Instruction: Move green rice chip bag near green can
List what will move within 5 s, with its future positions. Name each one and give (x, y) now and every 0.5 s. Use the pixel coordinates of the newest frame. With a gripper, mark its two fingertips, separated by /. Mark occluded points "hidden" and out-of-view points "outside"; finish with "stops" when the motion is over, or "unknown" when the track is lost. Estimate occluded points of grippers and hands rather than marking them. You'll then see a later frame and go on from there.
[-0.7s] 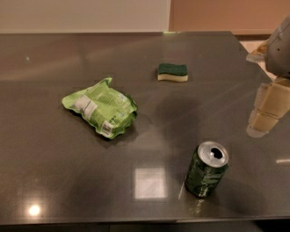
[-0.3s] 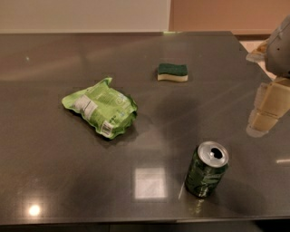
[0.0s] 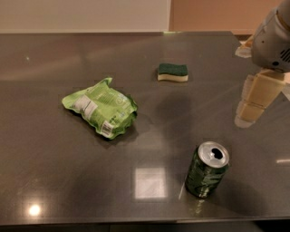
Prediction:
green rice chip bag: (102, 108) (102, 108) (102, 108) (102, 108) (102, 108) (102, 108) (102, 108) (102, 108) (102, 108) (103, 107) (110, 106)
robot gripper with beige fingers: (242, 124)/(237, 53) (216, 110)/(213, 48) (191, 106)/(191, 49) (167, 109)/(171, 55) (148, 112)/(155, 62) (130, 113)/(140, 66) (118, 115)/(132, 75) (110, 116)/(126, 87) (109, 115)/(122, 96) (113, 112)/(119, 103) (119, 110)/(123, 104)

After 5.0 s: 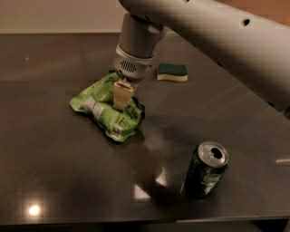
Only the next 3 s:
green rice chip bag: (110, 106) (119, 107) (129, 111) (139, 117) (146, 125) (150, 130) (152, 131)
robot gripper with beige fingers: (119, 110)/(123, 104) (128, 109)/(131, 103) (138, 111)/(141, 106) (149, 117)/(151, 111) (157, 124)/(159, 117) (163, 129)/(165, 119) (164, 131)/(167, 111)

